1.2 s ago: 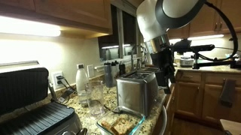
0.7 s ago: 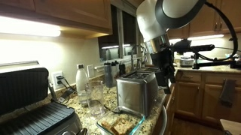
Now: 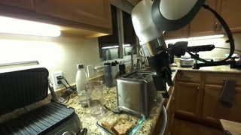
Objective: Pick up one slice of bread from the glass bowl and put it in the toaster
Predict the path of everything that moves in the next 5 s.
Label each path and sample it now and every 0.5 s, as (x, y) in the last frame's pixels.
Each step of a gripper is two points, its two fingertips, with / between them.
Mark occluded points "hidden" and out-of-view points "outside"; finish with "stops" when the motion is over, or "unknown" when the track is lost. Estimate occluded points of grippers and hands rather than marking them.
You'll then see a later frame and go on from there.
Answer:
slice of bread: (110, 130) (110, 130) (110, 130) (110, 130) (110, 130) (111, 130) (112, 129) (114, 128) (116, 124) (115, 115) (116, 106)
gripper: (170, 86)/(166, 97) (159, 88)/(155, 100) (146, 93)/(141, 106) (134, 103)/(125, 117) (124, 110)/(113, 126) (119, 114)/(107, 130) (119, 116)/(107, 131) (116, 121)/(110, 128) (113, 120)/(111, 122) (111, 109)/(109, 110) (114, 102)/(111, 103)

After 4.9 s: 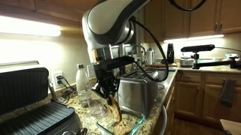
slice of bread: (115, 109) (118, 97) (122, 85) (128, 75) (134, 65) (140, 67) (145, 69) (144, 70) (140, 71) (141, 72) (140, 83)
gripper: (112, 103)/(110, 105) (118, 96)/(116, 97) (121, 78)/(118, 79) (126, 65)/(124, 65) (135, 60)/(132, 60) (144, 62)/(142, 62) (147, 64)/(145, 64) (146, 65)/(144, 65) (143, 67)/(140, 66) (144, 67)/(142, 67) (148, 67)/(139, 66)

